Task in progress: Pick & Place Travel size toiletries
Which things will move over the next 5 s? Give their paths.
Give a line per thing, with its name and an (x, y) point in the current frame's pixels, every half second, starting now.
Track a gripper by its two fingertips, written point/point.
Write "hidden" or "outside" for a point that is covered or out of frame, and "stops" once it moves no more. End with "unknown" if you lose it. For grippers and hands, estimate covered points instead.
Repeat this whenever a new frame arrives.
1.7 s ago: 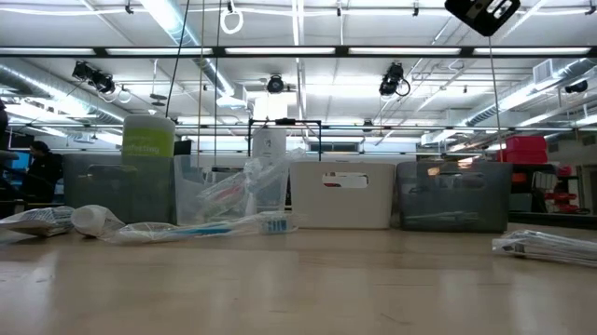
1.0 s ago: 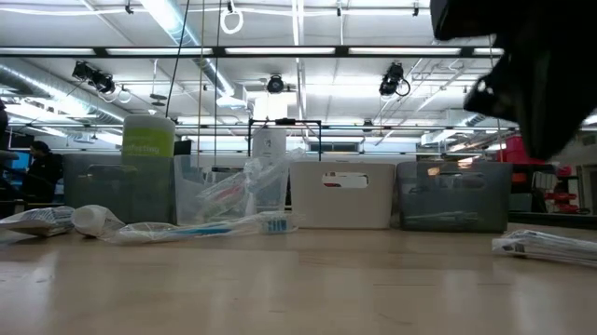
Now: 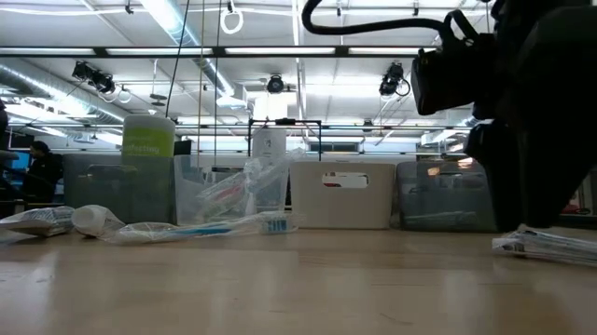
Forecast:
clear packet of cotton swabs: (552, 248) (553, 248) (554, 248) (557, 242) (561, 230) (509, 186) (452, 140) (431, 138) (439, 173) (439, 193) (440, 213)
robot's right gripper: (541, 227)/(509, 230) (570, 227)/(529, 234) (559, 259)/(523, 253) (555, 259)/(537, 255) (571, 250)/(558, 249) (483, 174)/(473, 177) (436, 138)/(430, 138) (409, 127)/(407, 127) (435, 179)/(432, 179) (435, 184)/(430, 183) (421, 148)/(418, 151)

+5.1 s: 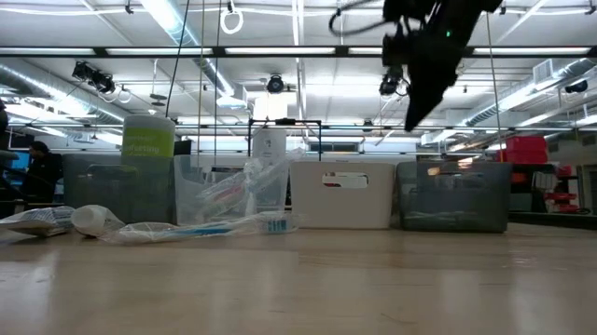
robot's left gripper: outside outside outside outside outside (284, 28)/(285, 23) (282, 97)/(285, 90) (260, 137)/(275, 117) (218, 179)/(238, 159) (204, 183)/(223, 172) (211, 182)/(229, 176)
robot's right gripper: (410, 128)/(409, 133) (375, 37)/(374, 46) outside outside outside outside outside outside outside outside outside

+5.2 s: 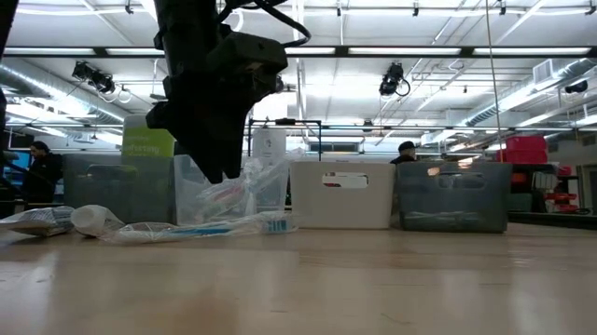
wrapped blue and white toothbrush: (201, 230) (201, 230) (201, 230) (201, 230) (200, 230) (200, 230) (204, 229) (234, 178) (263, 120) (276, 85) (265, 82)
robot's left gripper: (216, 181)/(232, 176) (243, 172)/(258, 160) (206, 199)/(236, 187) (195, 207)/(215, 205) (187, 238)/(206, 241) (191, 239)/(200, 241) (189, 240)/(193, 241) (217, 184)/(220, 183) (250, 138)/(253, 136) (261, 75)/(263, 73) (235, 76)/(236, 75)

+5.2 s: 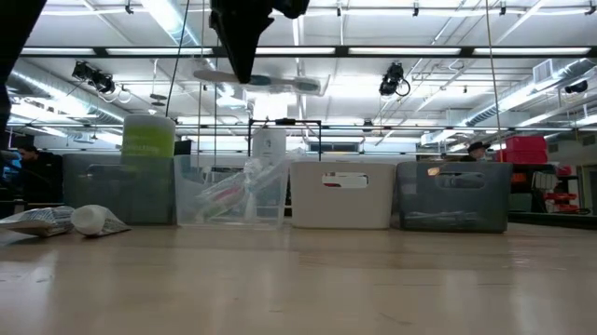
wrapped blue and white toothbrush: (260, 81) (230, 106) (212, 126) (236, 129) (241, 138) (238, 163) (233, 187) stops
robot's left gripper: (240, 82)/(241, 82) (214, 105)/(214, 106) (195, 128)/(196, 129) (236, 131)/(239, 130) (240, 137)/(245, 136) (233, 154)/(240, 152) (231, 146)/(258, 139) (225, 103)/(233, 97) (177, 70)/(177, 70) (137, 50)/(136, 49) (58, 83)/(57, 82)

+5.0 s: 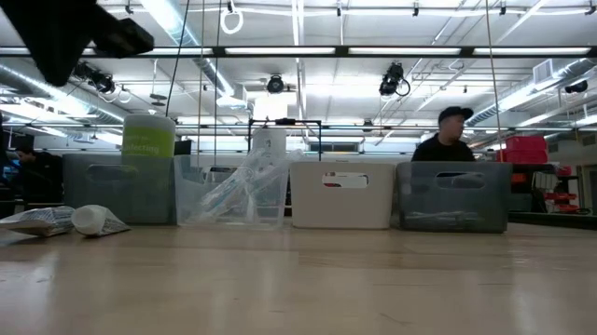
small toothpaste tube: (38, 221) (38, 221) (38, 221) (38, 221) (39, 220) (39, 220) (28, 220) (16, 220) (14, 218) (26, 182) (71, 114)
robot's left gripper: (58, 83)/(57, 82) (44, 90)/(32, 87) (74, 106)/outside (95, 150)/(13, 144) (66, 202)/outside (67, 213)/outside (62, 223)/outside (32, 225)/outside (22, 225)/outside (36, 194)/(5, 193) (78, 134)/(50, 131)

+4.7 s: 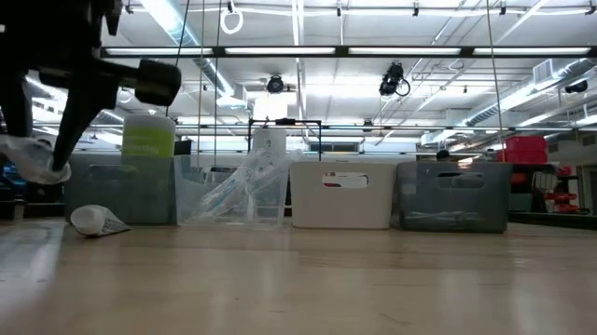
small toothpaste tube: (34, 159) (96, 84) (145, 84) (178, 65) (181, 85) (155, 136) (149, 152) (148, 173) (146, 197) (145, 212) (145, 212)
robot's left gripper: (53, 170)/(23, 168) (115, 101)/(90, 99) (154, 94)/(137, 92) (179, 73)/(171, 71) (182, 90)/(178, 87) (156, 136)/(155, 135) (151, 156)/(152, 157) (153, 155)/(154, 157) (150, 155)/(151, 155) (186, 93)/(184, 88) (183, 57)/(182, 56)

